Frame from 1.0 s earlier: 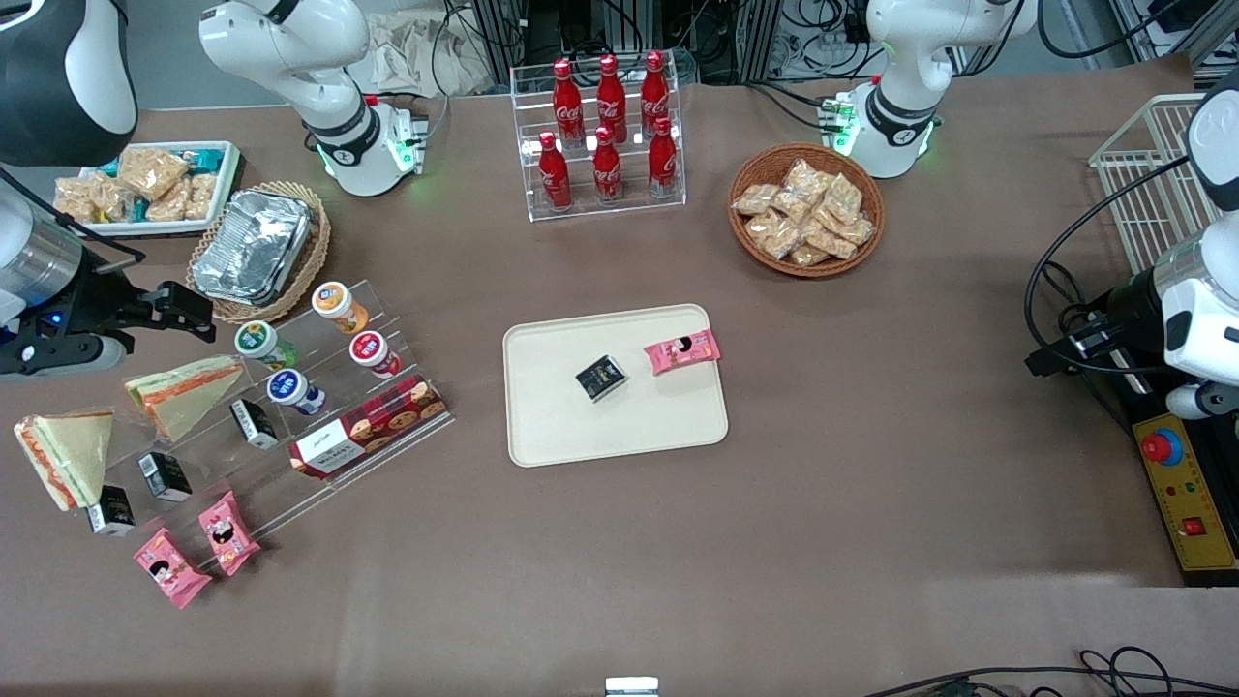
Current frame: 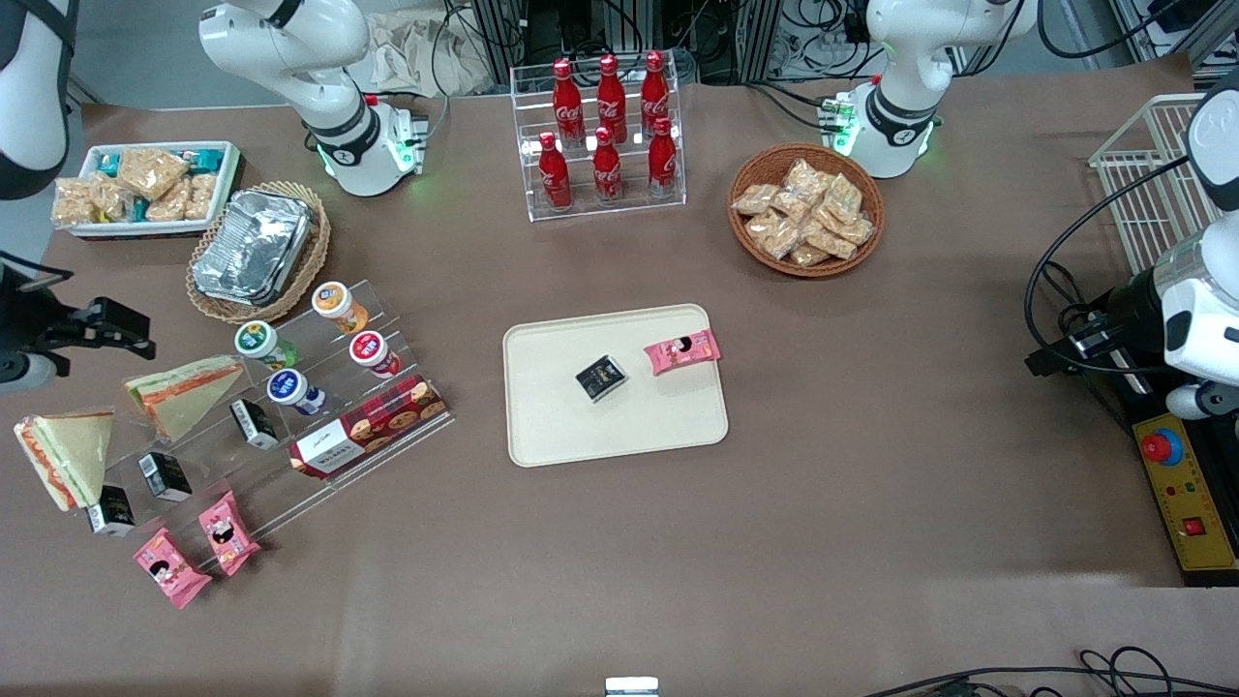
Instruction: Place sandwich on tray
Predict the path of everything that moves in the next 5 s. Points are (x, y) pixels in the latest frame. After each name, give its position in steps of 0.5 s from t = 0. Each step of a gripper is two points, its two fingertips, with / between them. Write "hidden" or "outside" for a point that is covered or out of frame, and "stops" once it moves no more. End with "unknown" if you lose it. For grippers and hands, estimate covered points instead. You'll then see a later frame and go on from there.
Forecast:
triangular wrapped sandwich: (68, 455) (68, 455) (68, 455) (68, 455) (68, 455) (68, 455) (67, 456) (61, 464) (31, 441) (111, 386) (238, 372)
gripper: (73, 367)/(151, 352) outside/(71, 370) outside/(34, 389) outside/(31, 403) outside/(41, 413) (10, 445)/(74, 423) (44, 442)/(86, 428) (43, 445)/(70, 436) (15, 420)/(30, 414) (75, 362)/(90, 358) (269, 316)/(283, 320)

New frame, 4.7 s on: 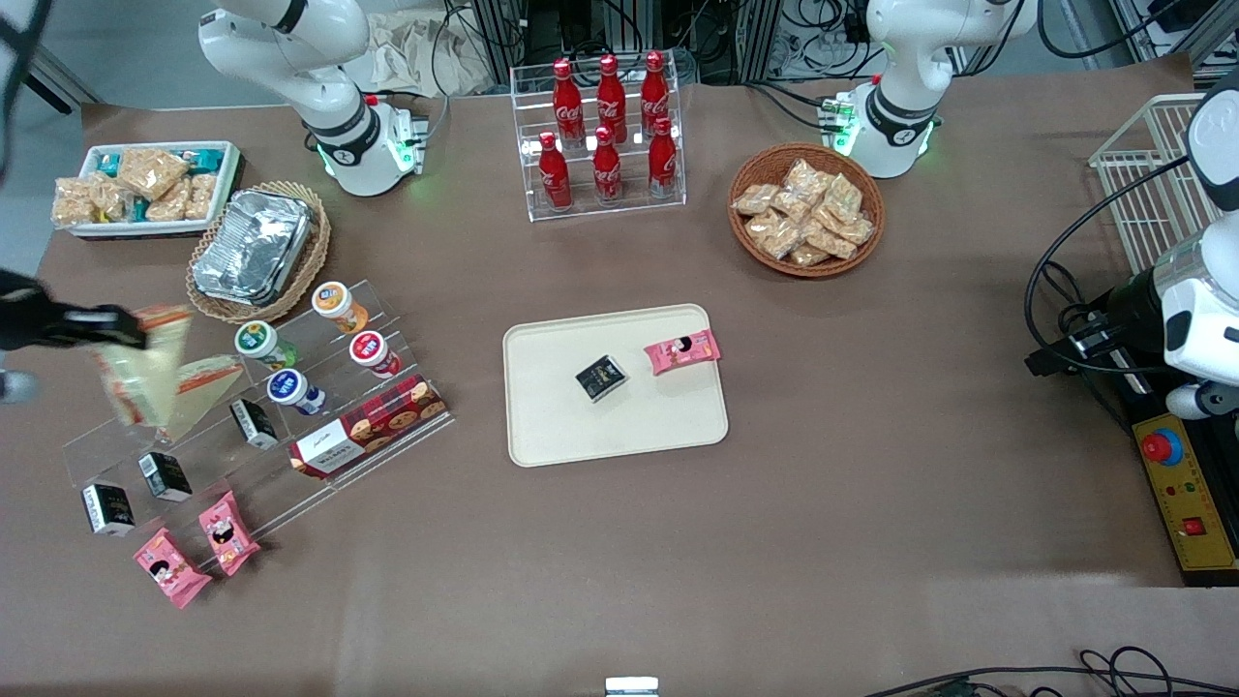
triangular wrapped sandwich: (143, 366) (286, 375) (429, 385) (541, 402) (581, 426) stops
gripper: (137, 341)/(152, 340) (327, 308)/(341, 314) (474, 351)/(484, 361) (550, 397)/(556, 409) (593, 423)/(596, 434) (601, 421)/(605, 436) (591, 409)/(609, 452) (578, 389)/(610, 431) (512, 366)/(560, 395) (390, 346)/(448, 359) (273, 341)/(342, 342)

